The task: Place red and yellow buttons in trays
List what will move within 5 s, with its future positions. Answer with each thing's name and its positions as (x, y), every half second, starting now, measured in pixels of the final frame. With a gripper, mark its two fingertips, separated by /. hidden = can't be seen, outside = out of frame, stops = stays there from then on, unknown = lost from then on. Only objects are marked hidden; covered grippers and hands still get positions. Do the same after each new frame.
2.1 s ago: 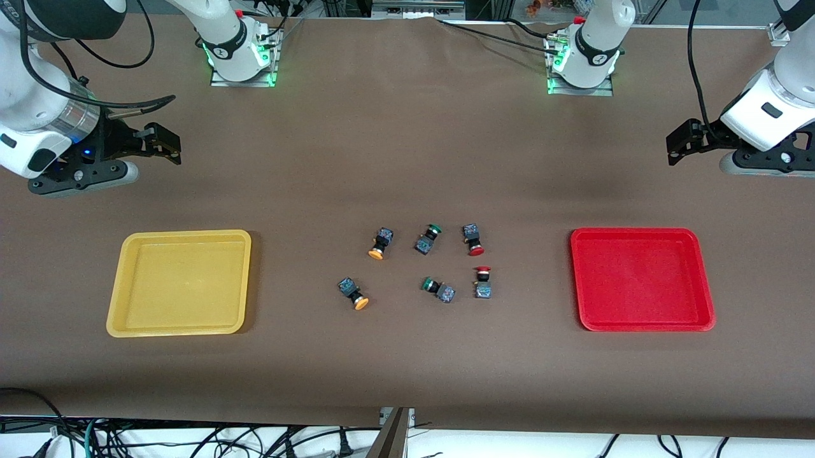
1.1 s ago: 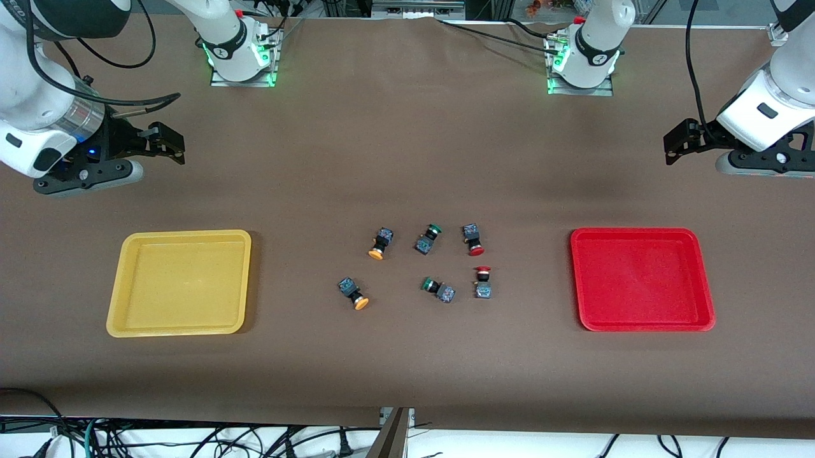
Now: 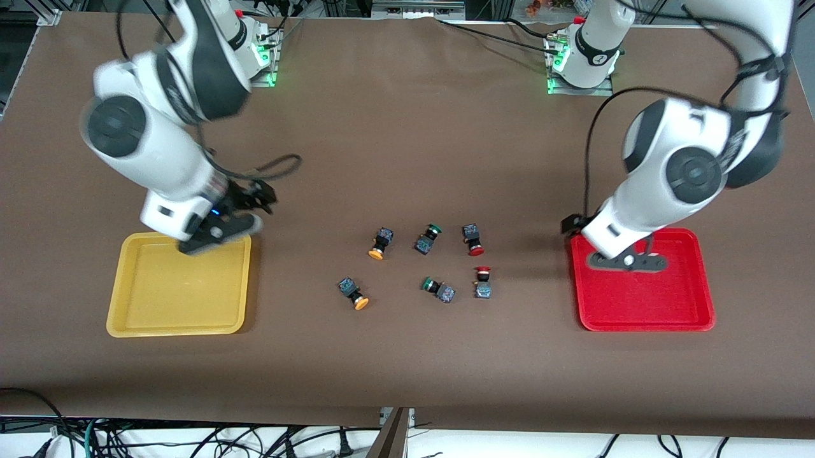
yellow push button: (353, 294) (353, 294) (353, 294) (353, 294) (348, 298) (294, 303) (218, 301) (197, 291) stops
red push button: (483, 282) (483, 282) hidden hidden hidden hidden (608, 266) (608, 266) (606, 262) (606, 262) hidden
robot's left gripper: (572, 233)/(615, 235) (496, 286)/(533, 285) (470, 293)/(504, 293) (463, 284)/(495, 284) (473, 284)/(488, 283) (541, 268)/(559, 267) (607, 265)/(624, 265) (605, 266)/(621, 266) (595, 262)/(616, 262) (583, 259)/(617, 258) (527, 254)/(561, 249)
robot's right gripper: (222, 225)/(264, 209) (300, 284)/(336, 269) (325, 293)/(358, 279) (333, 291)/(363, 278) (340, 291)/(356, 285) (309, 299)/(324, 293) (192, 298)/(206, 290) (188, 287)/(201, 280) (182, 289)/(208, 277) (226, 262)/(260, 258) (318, 222)/(350, 231)

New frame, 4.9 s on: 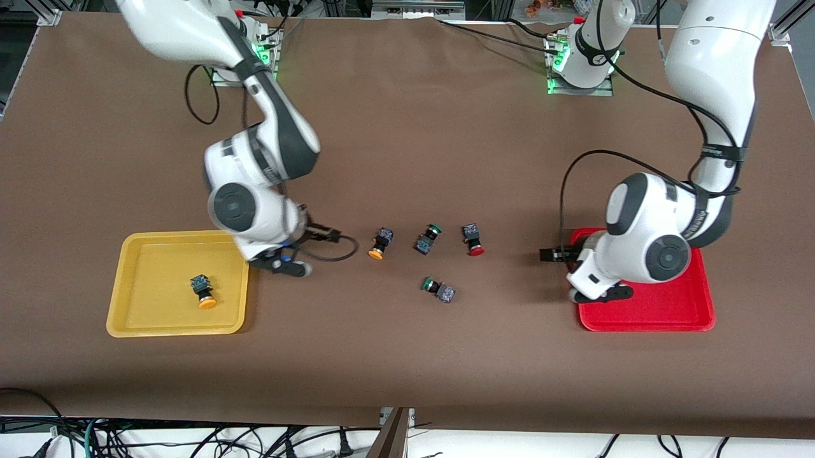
yellow push button: (381, 243) (381, 243) (381, 243) (380, 244) (370, 253) (368, 254) (368, 256) (368, 256) (366, 255) (319, 258) (270, 261)
red push button: (472, 239) (472, 239) hidden hidden hidden hidden (630, 265) (636, 268) (639, 275) stops
robot's left gripper: (543, 253)/(578, 250) (477, 249)/(510, 239) (452, 240)/(481, 228) (461, 240)/(473, 234) (495, 238)/(510, 234) (584, 248)/(600, 249) (630, 264)/(646, 271) (631, 264)/(649, 275) (643, 265)/(677, 284) (689, 224)/(738, 245) (699, 192)/(757, 199)
robot's right gripper: (299, 229)/(332, 236) (350, 221)/(379, 234) (374, 218)/(401, 231) (374, 222)/(395, 233) (369, 232)/(372, 233) (350, 230)/(364, 235) (345, 240)/(375, 244) (350, 245)/(374, 247) (353, 250)/(373, 251) (341, 252)/(356, 251) (237, 267)/(253, 263)

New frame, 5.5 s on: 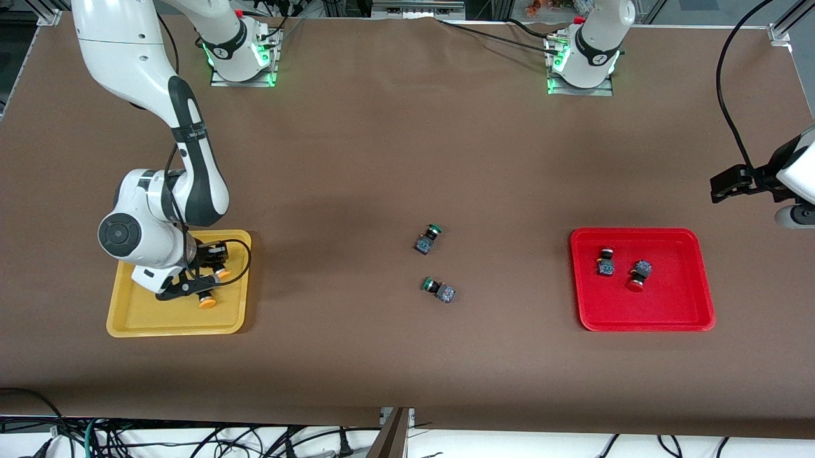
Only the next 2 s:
robot's left gripper: (714, 197)/(771, 196) (716, 167)/(773, 165) stops
robot's right gripper: (204, 264)/(220, 260) (203, 268)/(237, 260) (220, 240)/(259, 235) (157, 178)/(204, 171) (122, 159)/(171, 154)

